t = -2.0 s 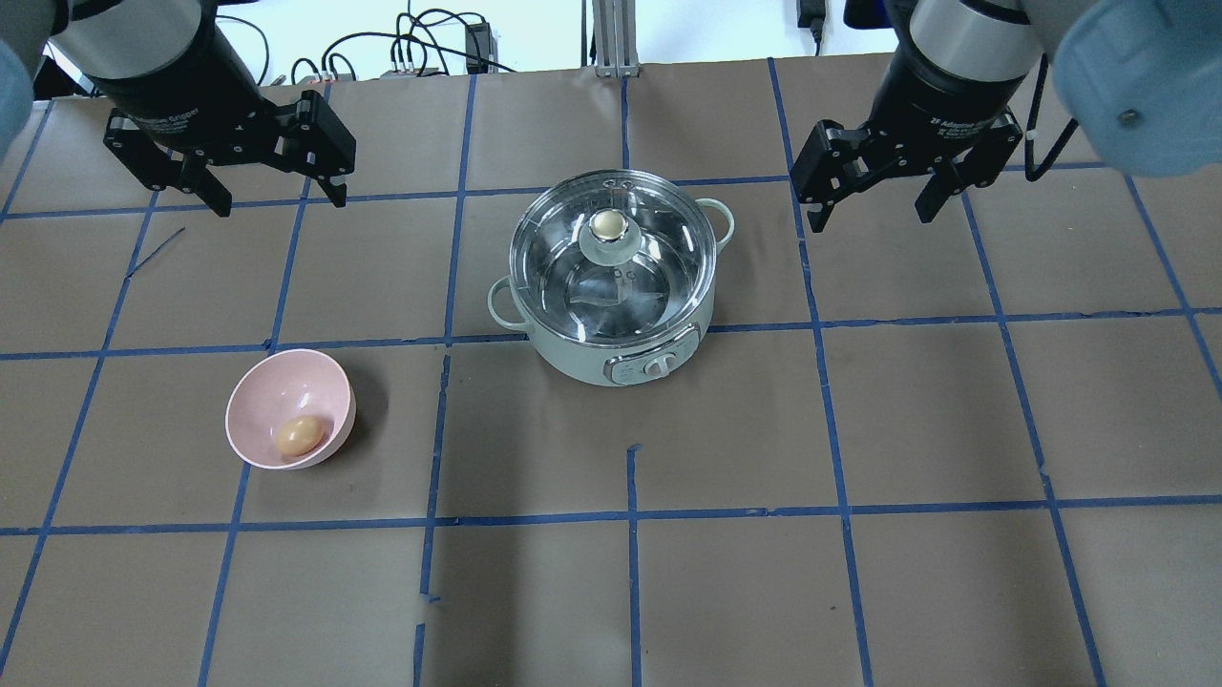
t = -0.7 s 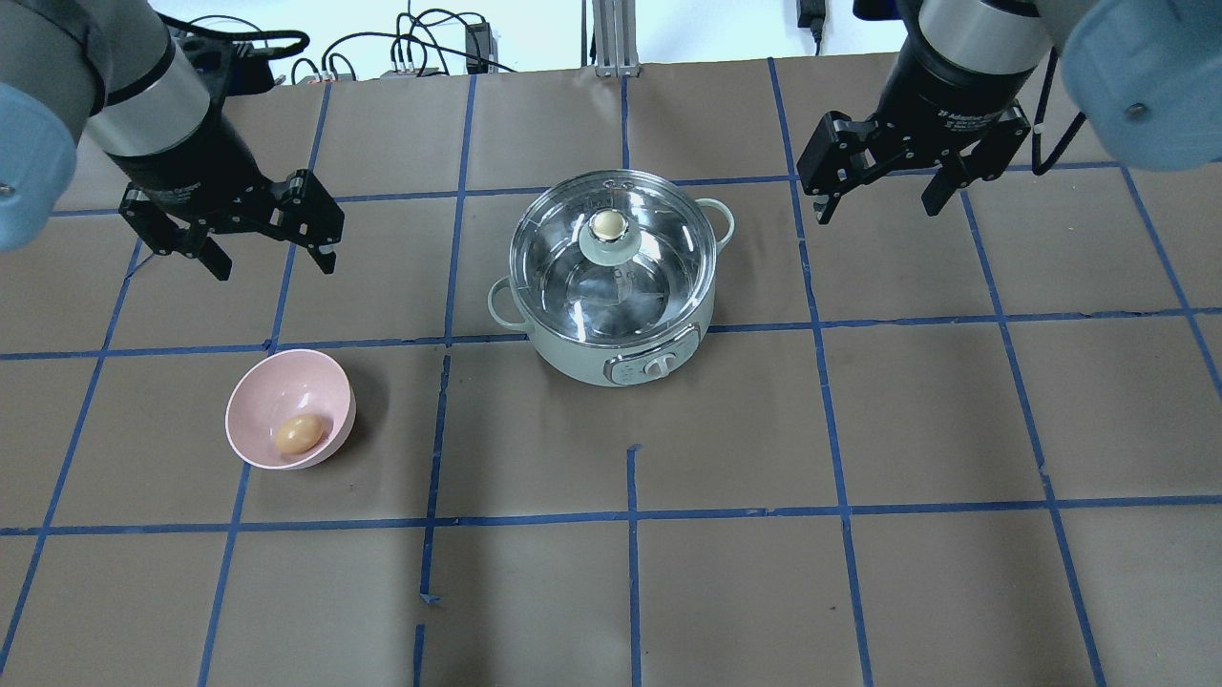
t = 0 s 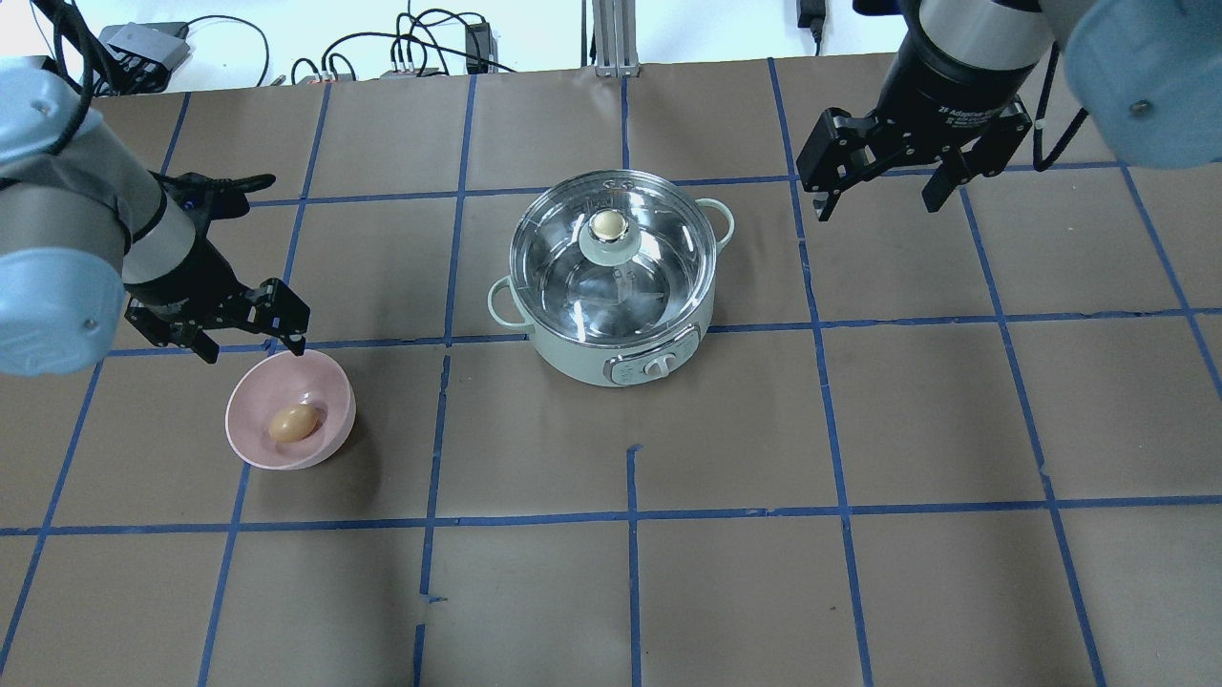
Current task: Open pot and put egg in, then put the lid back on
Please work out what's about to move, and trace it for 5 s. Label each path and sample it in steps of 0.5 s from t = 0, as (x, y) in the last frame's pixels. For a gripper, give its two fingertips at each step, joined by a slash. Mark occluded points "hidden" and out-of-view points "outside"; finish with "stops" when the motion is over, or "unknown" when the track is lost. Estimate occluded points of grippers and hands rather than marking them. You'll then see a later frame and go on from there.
robot's left gripper: (218, 352)/(298, 345) (228, 385)/(304, 379) (244, 389)/(314, 393) (254, 390)/(320, 399) (258, 390)/(322, 402) (259, 390)/(321, 403) (264, 398)/(325, 412) (268, 405)/(329, 419) (273, 412)/(332, 426) stops

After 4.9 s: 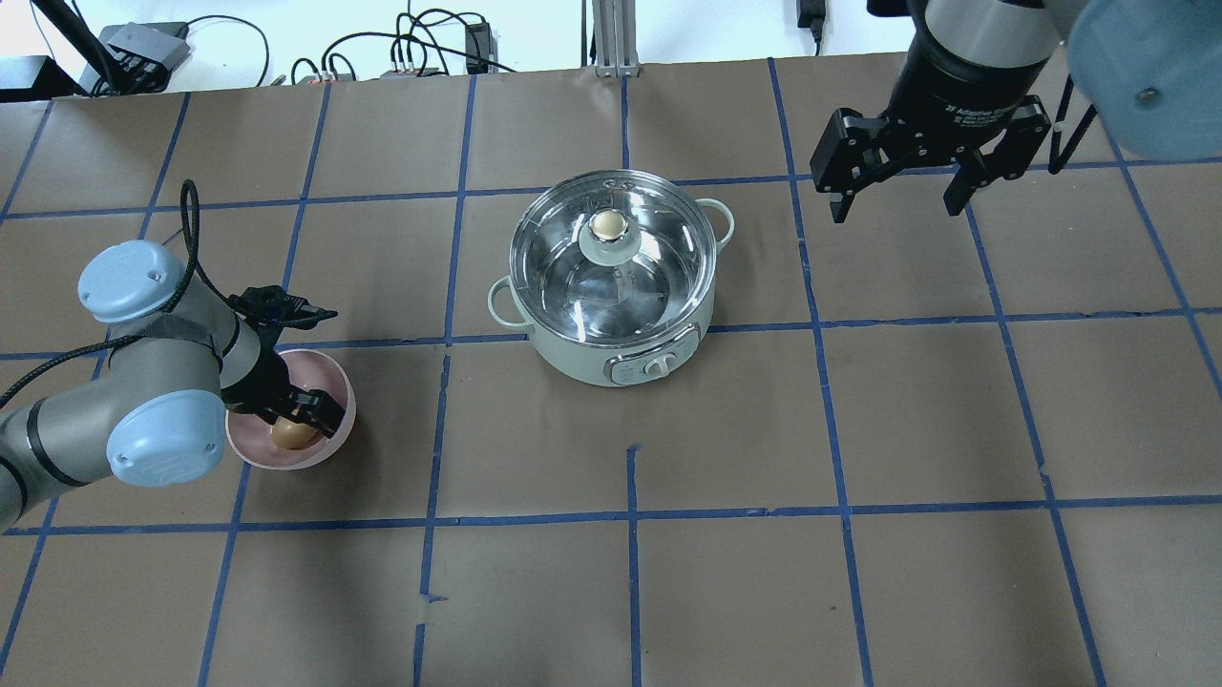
brown egg: (294, 431) (302, 434) (305, 435) (299, 422) (285, 394) (271, 367) (261, 348) (257, 348) (254, 347) (280, 331) (421, 281)
glass pot lid: (613, 256) (613, 256) (613, 256) (613, 256) (613, 256) (613, 256) (613, 256) (613, 256) (622, 249) (704, 233) (870, 259)
robot's left gripper: (278, 417)/(334, 430) (289, 423)/(329, 432) (295, 424)/(325, 431) (298, 416)/(328, 423) (288, 378)/(319, 384) (258, 343)/(290, 349) (250, 336)/(284, 341) (247, 338)/(282, 341) (242, 340)/(277, 343) (266, 322)/(303, 322) (406, 267)/(444, 264)
robot's right gripper: (841, 213)/(946, 206) (842, 194)/(947, 187) (823, 181)/(925, 177) (719, 168)/(807, 161) (602, 192)/(683, 194) (585, 225)/(657, 225) (581, 223)/(648, 223) (588, 226)/(638, 226) (595, 222)/(636, 222) (680, 190)/(730, 186) (846, 216)/(900, 209)

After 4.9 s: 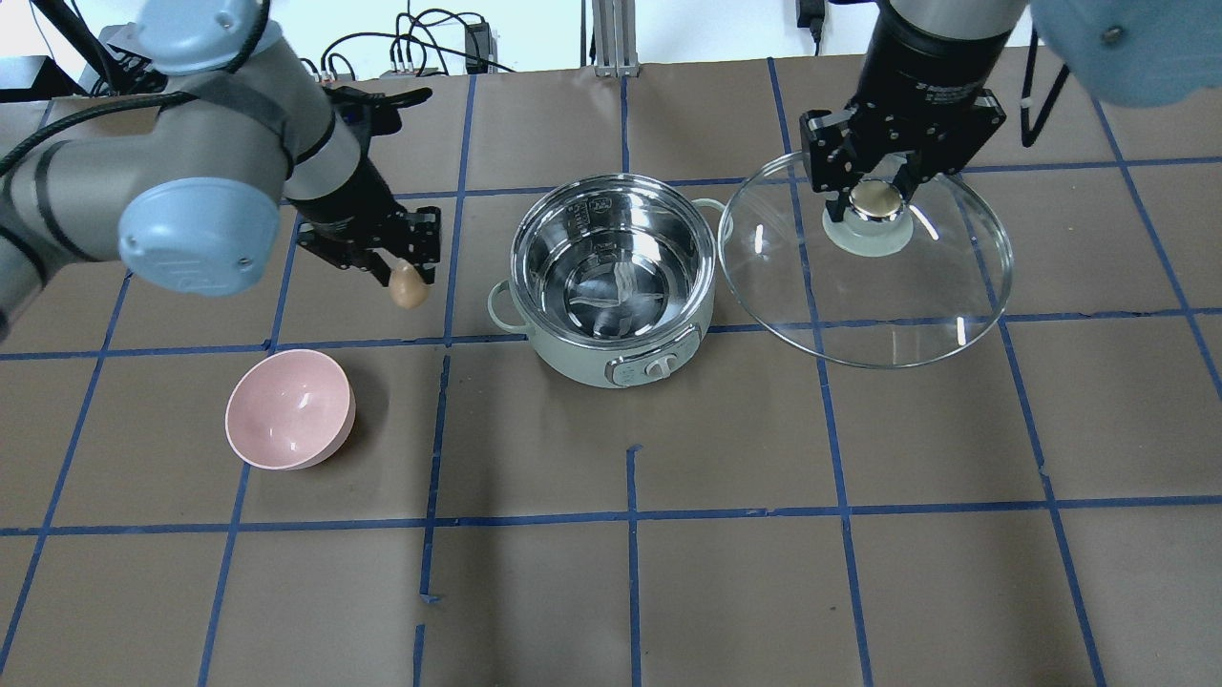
brown egg: (407, 286) (512, 247) (536, 261) (549, 282) (557, 296) stops
glass pot lid: (867, 258) (892, 269) (890, 269) (883, 267) (852, 249) (738, 231) (635, 241) (617, 248) (613, 252) stops
robot's left gripper: (386, 278)/(424, 275) (498, 239)/(535, 232) (540, 256)/(575, 250) (498, 234)/(568, 225) (279, 225)/(370, 216) (224, 226)/(327, 224) (238, 208)/(343, 209) (186, 215)/(296, 214) (185, 232)/(291, 225) stops
robot's right gripper: (833, 212)/(887, 205) (870, 226)/(923, 219) (858, 228)/(912, 221) (854, 226)/(907, 219) (837, 213)/(890, 206) (697, 187)/(744, 178) (601, 211)/(643, 205) (592, 216)/(633, 209) (592, 220)/(632, 213) (595, 231)/(635, 223) (595, 232)/(635, 225)

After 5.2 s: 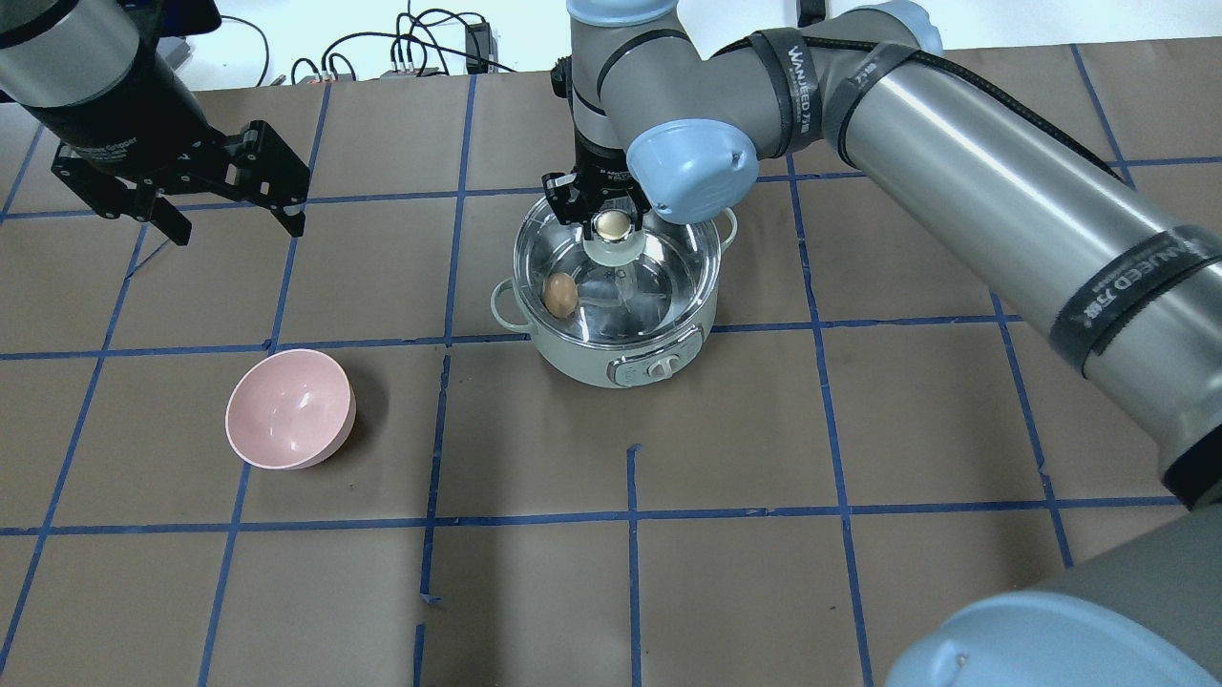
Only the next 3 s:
robot's right gripper: (593, 230)/(635, 222) (589, 212)/(671, 198) (715, 240)/(815, 222) (793, 273)/(898, 257) (801, 269)/(909, 260) (789, 267)/(896, 260) (786, 268)/(893, 261)

